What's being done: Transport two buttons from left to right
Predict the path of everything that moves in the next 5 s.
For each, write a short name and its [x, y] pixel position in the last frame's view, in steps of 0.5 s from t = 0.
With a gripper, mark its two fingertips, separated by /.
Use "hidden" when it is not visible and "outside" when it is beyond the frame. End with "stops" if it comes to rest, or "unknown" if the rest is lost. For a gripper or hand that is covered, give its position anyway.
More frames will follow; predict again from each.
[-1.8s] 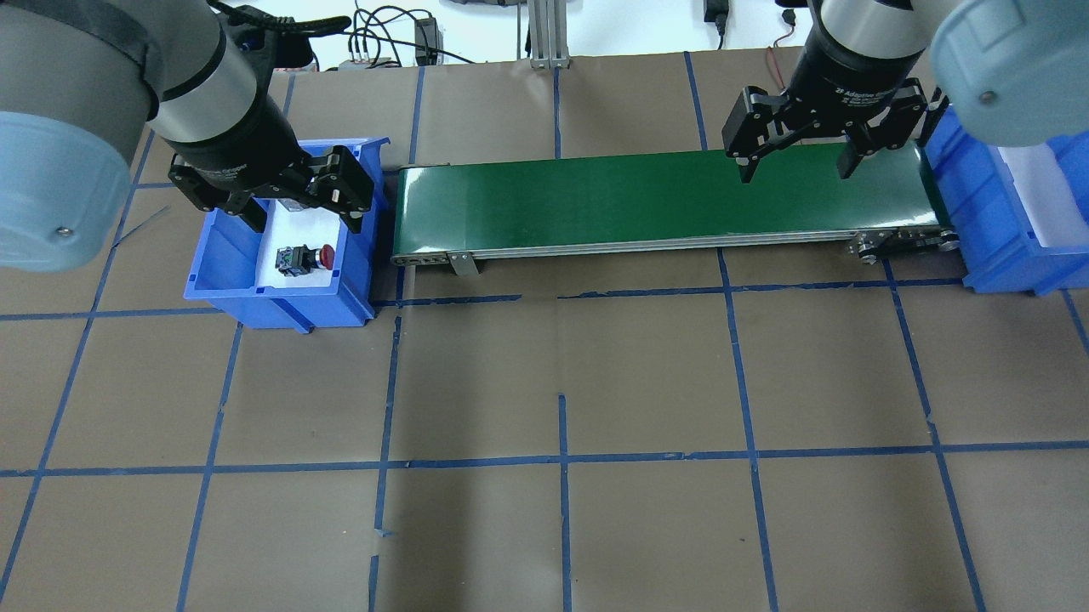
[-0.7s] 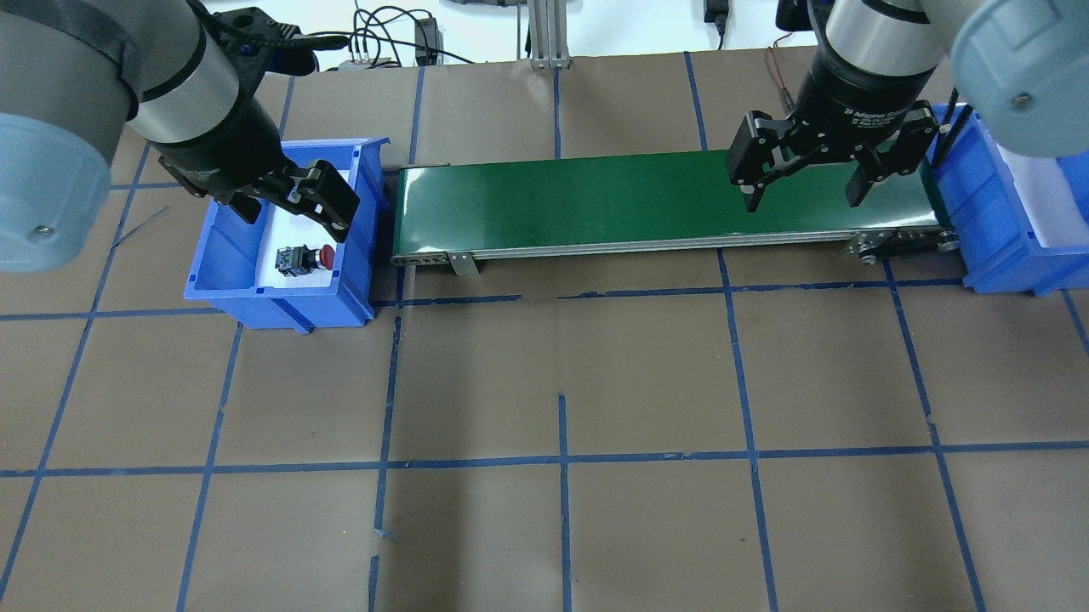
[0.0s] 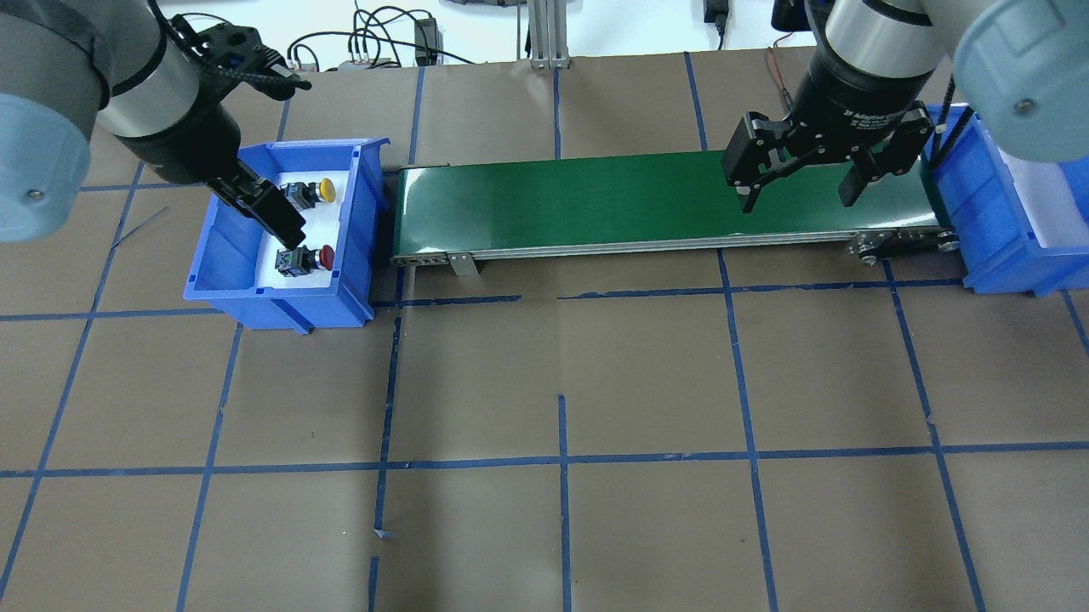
red push button: [305, 260] [305, 260] [305, 260] [305, 260] [305, 257] [305, 244] [299, 216] [294, 192] [424, 184] [446, 192] [465, 200]
robot's left gripper: [238, 176]/[273, 225] [280, 181]/[278, 232] [298, 199]/[291, 246] [296, 228]/[286, 273] [301, 239]/[291, 281] [295, 235]/[290, 256] [283, 198]/[279, 221] [325, 166]/[325, 191] [429, 185]/[430, 208] [449, 191]/[451, 214] [450, 189]/[452, 213]

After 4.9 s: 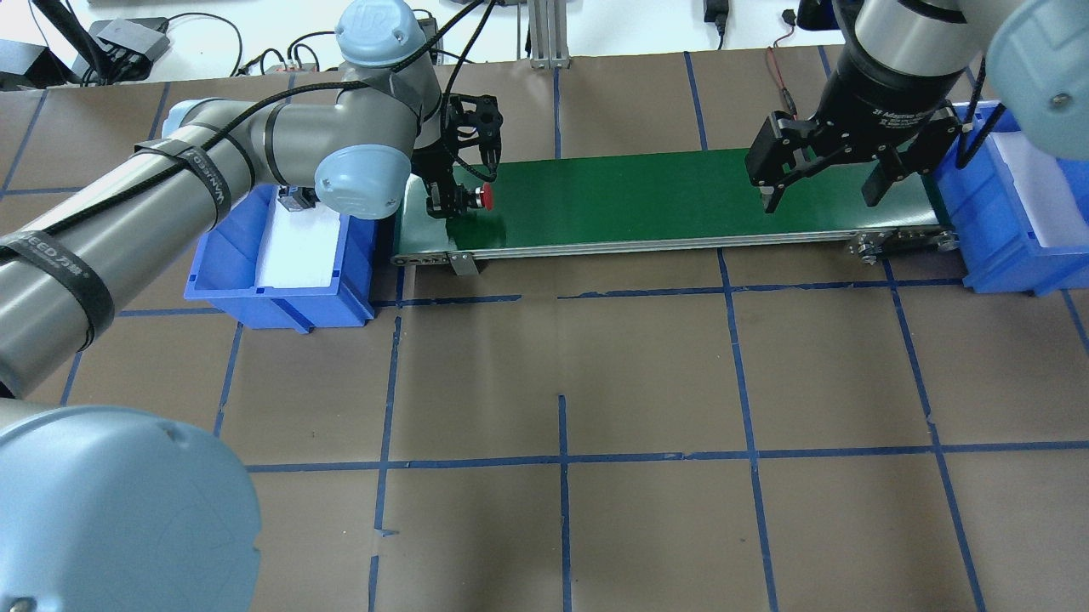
red push button: [465, 199] [472, 206] [482, 206] [492, 206] [502, 206] [511, 205] [520, 204] [529, 204] [537, 204] [546, 204] [556, 203]
yellow push button: [306, 194] [306, 194] [306, 194] [306, 194] [306, 194] [306, 194] [306, 194] [306, 194] [302, 193] [295, 171] [352, 182]
robot's left gripper: [450, 188]/[452, 212] [434, 163]/[440, 214] [327, 121]/[340, 177] [275, 145]/[281, 198] [298, 168]/[296, 217] [302, 173]/[300, 220] [303, 175]/[301, 221] [308, 182]/[306, 224] [308, 191]/[307, 209] [300, 170]/[299, 189] [394, 173]/[394, 193]

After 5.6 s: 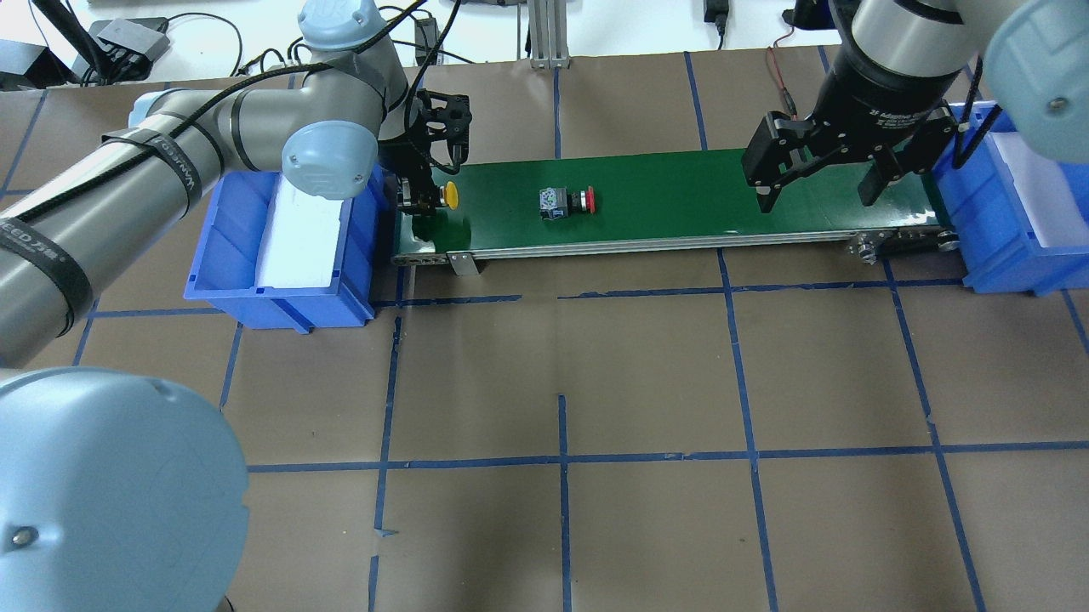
red push button: [568, 202] [577, 202] [586, 201] [595, 201] [604, 201] [614, 199] [623, 199] [633, 199] [643, 198] [651, 197] [663, 197]
yellow push button: [429, 197] [436, 199] [444, 202] [453, 202] [461, 202] [471, 201] [480, 201] [490, 200] [500, 199] [509, 199] [519, 199]
robot's left gripper: [430, 194]/[430, 211] [433, 197]/[433, 216] [414, 170]/[416, 223] [352, 184]/[383, 241] [303, 179]/[379, 203] [302, 180]/[383, 193] stops

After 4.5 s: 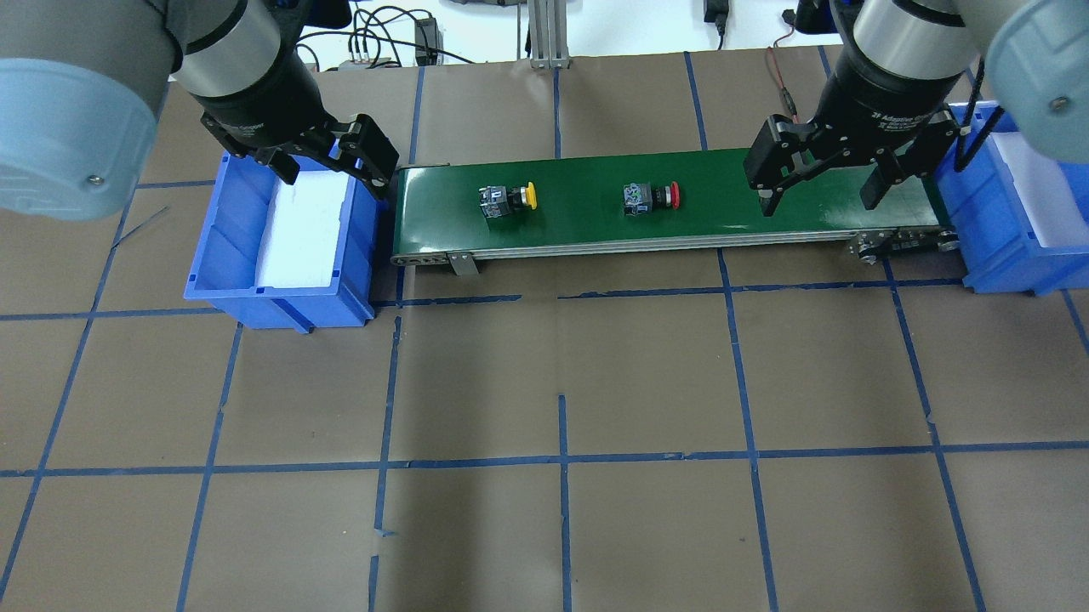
red push button: [652, 197] [664, 197] [674, 195] [681, 195] [688, 194] [695, 194] [708, 194] [716, 194] [724, 194] [733, 192] [742, 191]
yellow push button: [509, 199] [519, 199] [529, 197] [536, 197] [544, 197] [551, 197] [564, 197] [573, 195] [579, 195] [589, 195] [599, 194]
robot's right gripper: [769, 209]/[862, 203] [768, 210]/[860, 204] [766, 218]/[859, 212] [769, 210]/[856, 200] [765, 200]/[834, 164] [770, 204]/[798, 146] [765, 207]/[764, 148] [740, 214]/[730, 159] [732, 224]/[722, 173] stops

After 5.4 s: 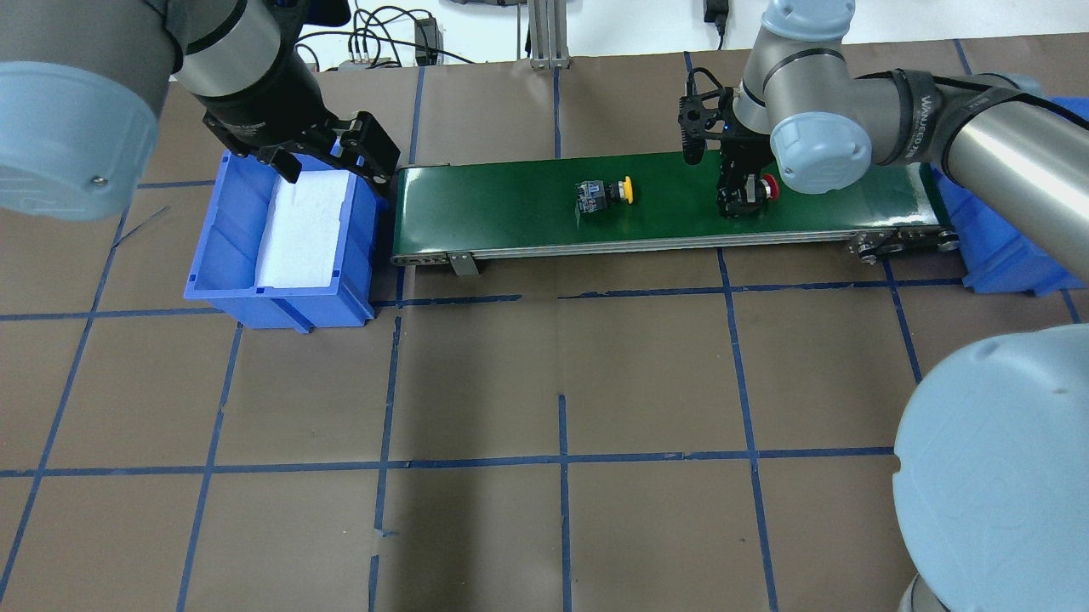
red push button: [749, 190] [770, 145] [935, 102] [1055, 100] [1073, 141] [1050, 162] [1044, 174] [1037, 186] [1036, 187] [1036, 187] hidden
yellow push button: [606, 194] [613, 194] [623, 193] [632, 192] [642, 192] [650, 190] [659, 190] [668, 190] [678, 189] [685, 189] [693, 189]
robot's right gripper: [728, 214]/[725, 190] [750, 163]/[748, 138] [892, 94]/[896, 68] [1042, 111]/[1048, 85] [1057, 153]/[1063, 130] [1019, 176]/[1024, 153] [1018, 186]/[1021, 163] [1026, 184]/[1031, 141] [976, 133]/[981, 76] [817, 169]/[816, 114] [751, 202]/[749, 149]

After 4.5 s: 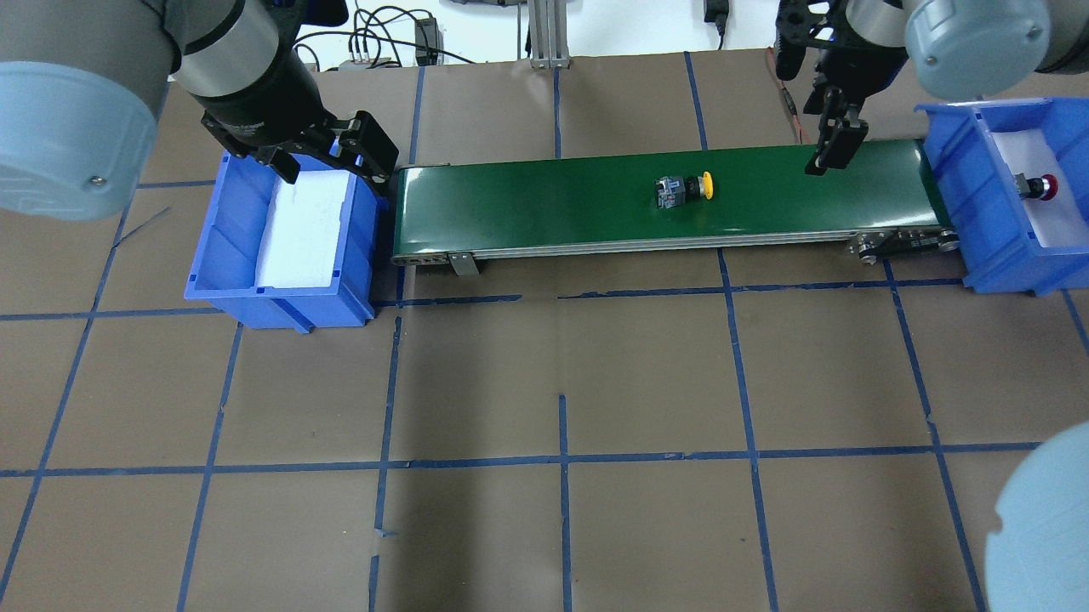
yellow push button: [686, 189] [694, 189] [701, 189] [707, 189] [717, 189] [729, 188] [753, 159] [849, 112] [984, 86] [1039, 95] [1034, 123]
robot's right gripper: [814, 170]/[813, 115] [750, 203]/[748, 150] [723, 216]/[712, 164] [719, 216]/[704, 165] [722, 217]/[707, 168] [724, 206]/[717, 180] [735, 178]/[731, 159] [833, 122]/[832, 104] [1005, 82]/[1005, 61] [1036, 106]/[1035, 87] [1033, 129]/[1031, 111]

